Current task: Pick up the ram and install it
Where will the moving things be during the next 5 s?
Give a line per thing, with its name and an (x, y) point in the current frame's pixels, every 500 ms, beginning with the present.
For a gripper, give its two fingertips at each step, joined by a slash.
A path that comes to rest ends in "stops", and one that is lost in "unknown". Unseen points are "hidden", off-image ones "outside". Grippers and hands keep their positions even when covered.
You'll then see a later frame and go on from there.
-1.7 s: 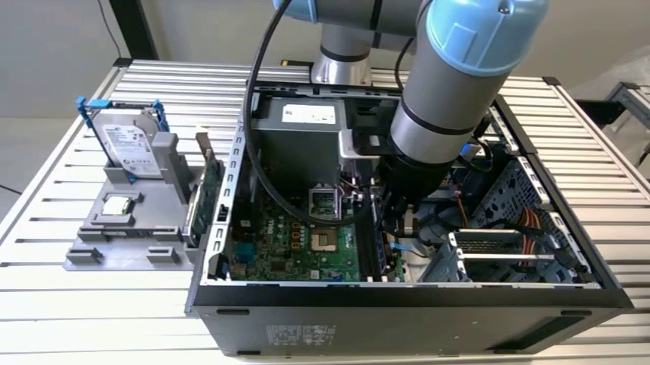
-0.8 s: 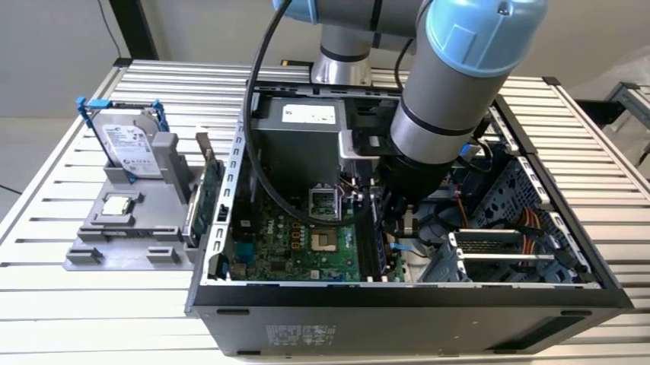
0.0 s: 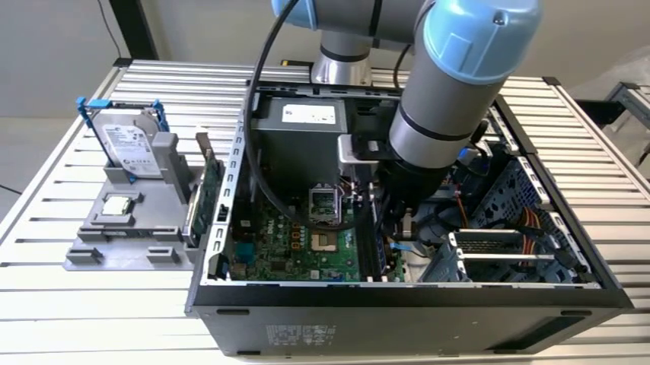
gripper: (381, 231)/(381, 231) (380, 234)/(380, 234) (380, 236)/(380, 236) (380, 236)/(380, 236) (381, 232)/(381, 232) (383, 226)/(383, 226) (385, 223)/(385, 223) (386, 219)/(386, 219) (387, 215)/(387, 215) (389, 211)/(389, 211) (390, 209)/(390, 209)

